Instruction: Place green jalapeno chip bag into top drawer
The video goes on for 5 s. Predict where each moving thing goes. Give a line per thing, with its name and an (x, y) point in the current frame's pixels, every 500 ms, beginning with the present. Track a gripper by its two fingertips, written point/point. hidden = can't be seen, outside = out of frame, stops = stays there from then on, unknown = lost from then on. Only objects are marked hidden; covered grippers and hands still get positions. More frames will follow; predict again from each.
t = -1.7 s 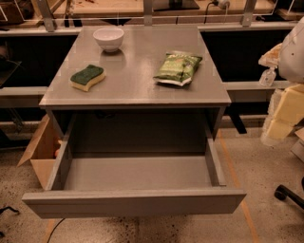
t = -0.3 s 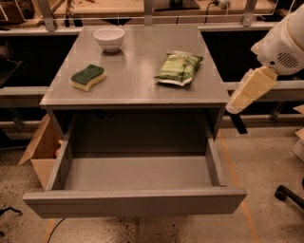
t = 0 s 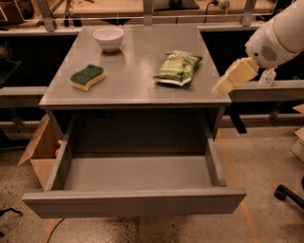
green jalapeno chip bag: (178, 68) (178, 68) (178, 68) (178, 68) (178, 68) (178, 68) (176, 69) (174, 70) (183, 70) (196, 70) (209, 70)
robot gripper with yellow fingers: (217, 94)/(214, 90) (208, 86)/(206, 82) (199, 83)/(197, 78) (186, 82)/(185, 78) (168, 84)/(167, 79) (156, 85)/(156, 79) (160, 86)/(161, 78) (166, 84)/(166, 79) (176, 79)/(176, 75) (190, 74)/(190, 70) (203, 73)/(203, 69)

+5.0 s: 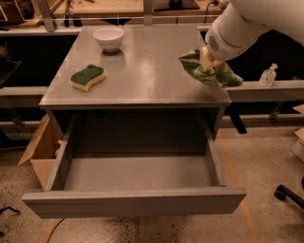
green jalapeno chip bag: (209, 70) (217, 78) (213, 96) (205, 118) (197, 141) (183, 143) (169, 145) (159, 141) (150, 138) (150, 144) (150, 149)
robot gripper with yellow fingers: (203, 73)/(203, 69) (214, 79)/(212, 75) (212, 97)/(211, 93) (204, 121)/(203, 116) (197, 144)/(195, 140) (180, 145)/(179, 140) (162, 145)/(162, 141) (152, 141)/(151, 138) (143, 138)/(143, 134) (142, 142)/(143, 135) (141, 146)/(143, 135)

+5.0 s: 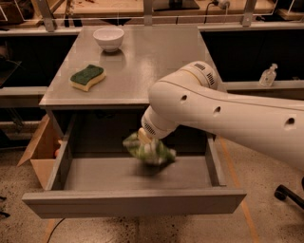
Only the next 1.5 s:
green jalapeno chip bag: (150, 149) (147, 157) (145, 164) (143, 169)
robot gripper with yellow fingers: (141, 146)/(143, 135) (141, 150)/(142, 141) (141, 154)/(141, 148) (142, 157)/(140, 152)

